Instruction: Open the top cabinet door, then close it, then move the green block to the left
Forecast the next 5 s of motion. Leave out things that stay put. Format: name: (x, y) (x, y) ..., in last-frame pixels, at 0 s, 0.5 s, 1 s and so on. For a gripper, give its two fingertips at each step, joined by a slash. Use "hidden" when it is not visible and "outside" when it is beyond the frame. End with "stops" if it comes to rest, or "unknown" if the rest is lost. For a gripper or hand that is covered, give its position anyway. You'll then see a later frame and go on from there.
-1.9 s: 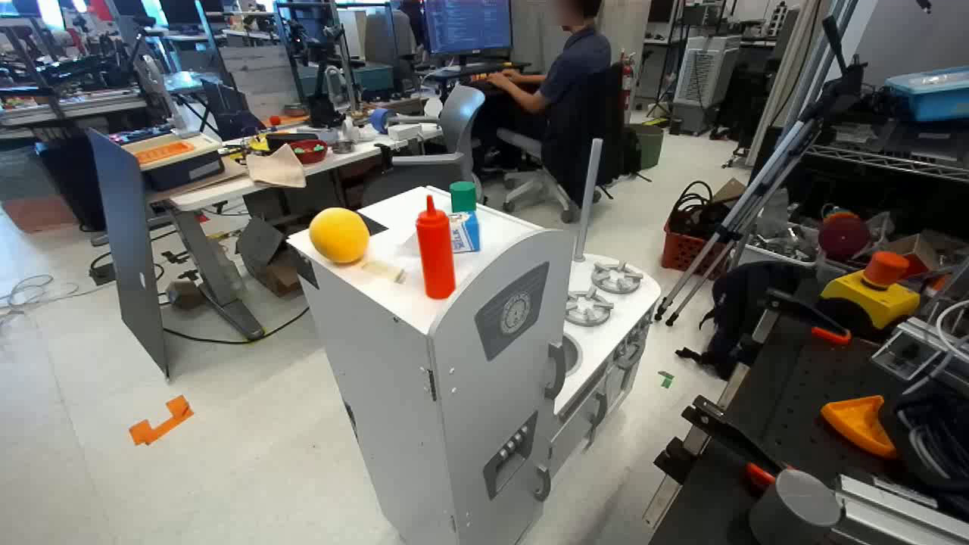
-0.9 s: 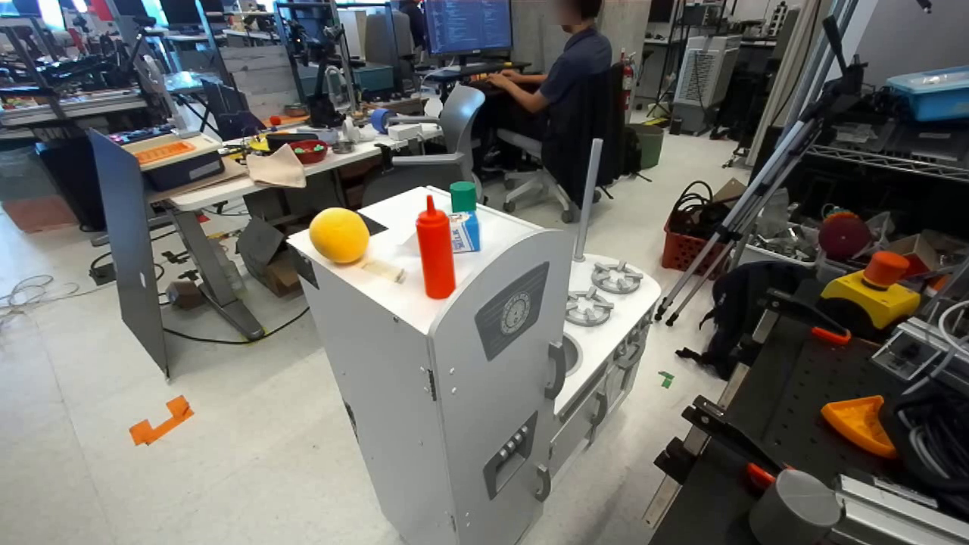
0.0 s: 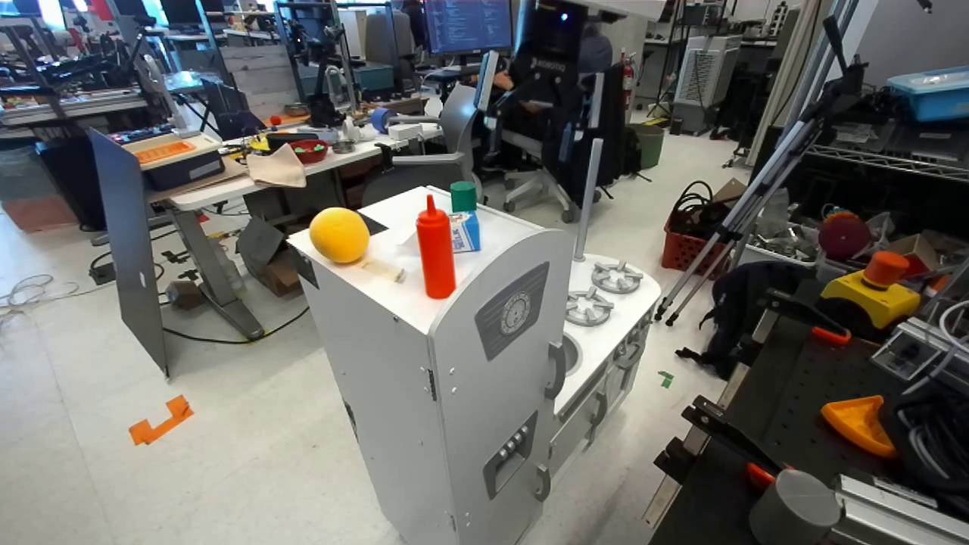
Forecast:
grey toy cabinet door: (504, 375) (504, 375) (522, 406) (542, 438) (549, 458) (550, 455) (551, 445) (551, 440) (550, 437) (550, 434) (548, 428)
gripper: (563, 160)/(500, 153) (556, 209)/(494, 208) (591, 247)/(527, 256) (671, 268)/(603, 300) (723, 265)/(664, 315) (707, 243)/(650, 288) (787, 255)/(745, 309) (887, 342)/(869, 414) (795, 337)/(770, 395) (746, 328)/(718, 379) (714, 310)/(674, 349)

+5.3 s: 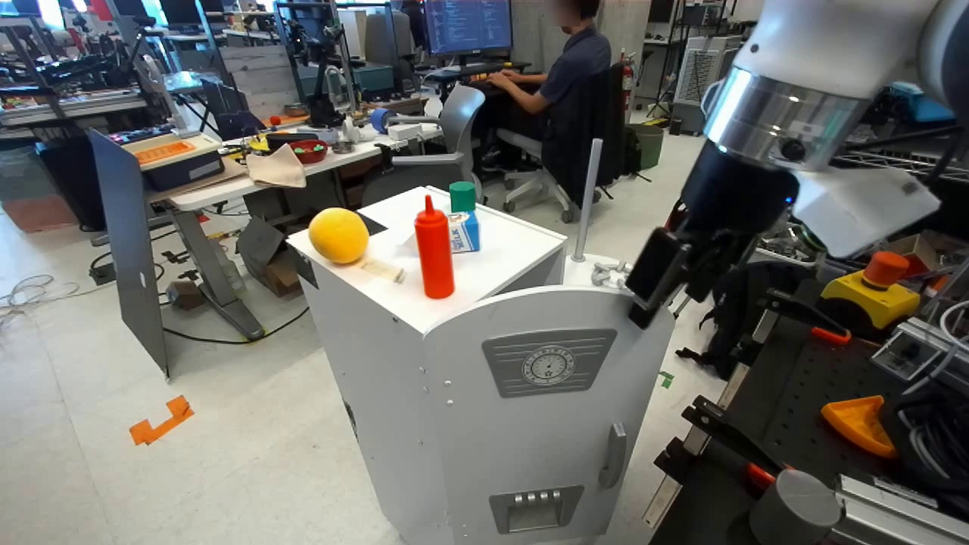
grey toy cabinet door: (547, 422) (526, 397) (504, 375) stops
green cylindrical block: (463, 198) (463, 198) (463, 198) (463, 198) (463, 198) (463, 198) (461, 199) (447, 203) (418, 212) (431, 226) hidden
gripper: (690, 297)/(638, 322) (551, 188)/(486, 181) (479, 151)/(415, 138) (468, 150)/(406, 141) (492, 167)/(433, 165) (500, 204)/(447, 202) (480, 208)/(454, 206) (464, 211)/(437, 211) (439, 223)/(410, 224) (459, 231)/(424, 234) (480, 221)/(419, 229)

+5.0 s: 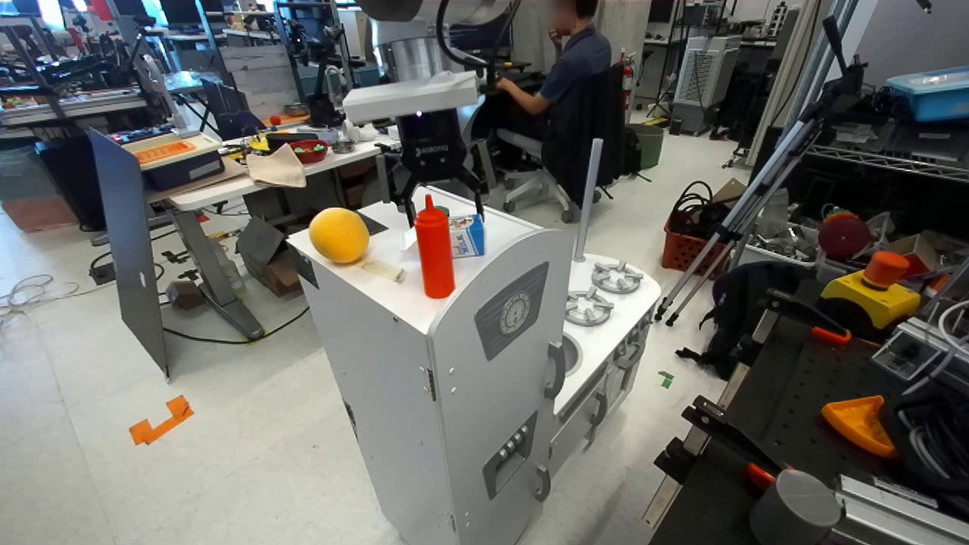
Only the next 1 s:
gripper: (480, 221)/(419, 229) (472, 179)/(408, 185) (481, 145)/(414, 147)

